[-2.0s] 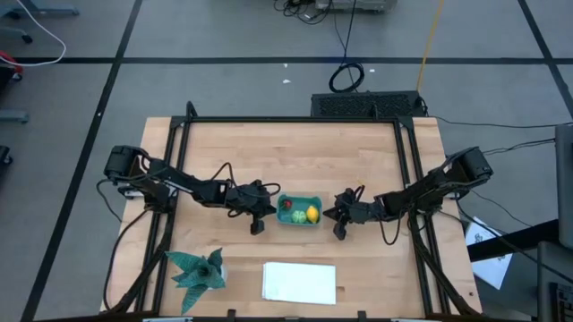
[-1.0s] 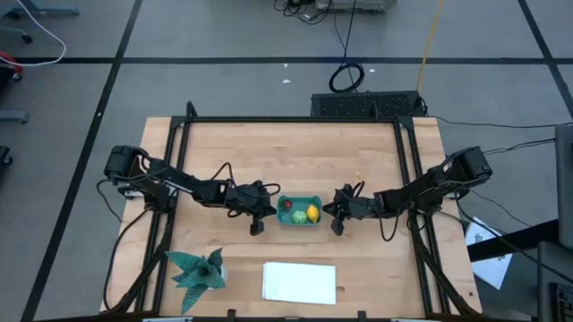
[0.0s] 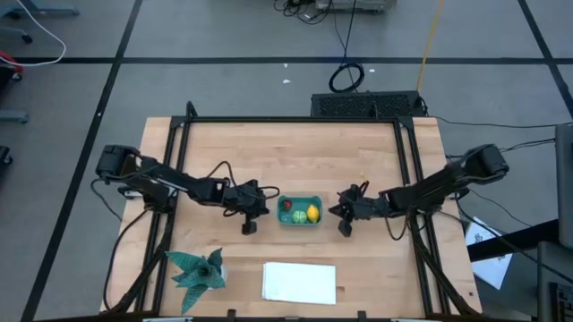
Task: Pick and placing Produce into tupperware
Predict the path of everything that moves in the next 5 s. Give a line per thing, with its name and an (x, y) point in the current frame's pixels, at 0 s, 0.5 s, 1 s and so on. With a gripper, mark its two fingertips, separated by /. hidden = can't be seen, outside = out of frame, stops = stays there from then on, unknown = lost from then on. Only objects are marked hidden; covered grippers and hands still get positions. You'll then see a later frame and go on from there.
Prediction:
robot's left gripper: (270, 212)/(270, 213) (257, 199)/(257, 201) (238, 181)/(238, 183) (223, 166)/(223, 167) (206, 154)/(206, 156) (206, 156)/(207, 157) (217, 170)/(217, 172) (224, 176)/(224, 178) (227, 181)/(227, 183) stops
robot's right gripper: (328, 210)/(328, 210) (334, 218)/(334, 218) (347, 200)/(347, 200) (356, 185)/(356, 185) (365, 182)/(365, 182) (366, 178)/(366, 178) (364, 185)/(364, 185) (362, 192)/(362, 192) stops

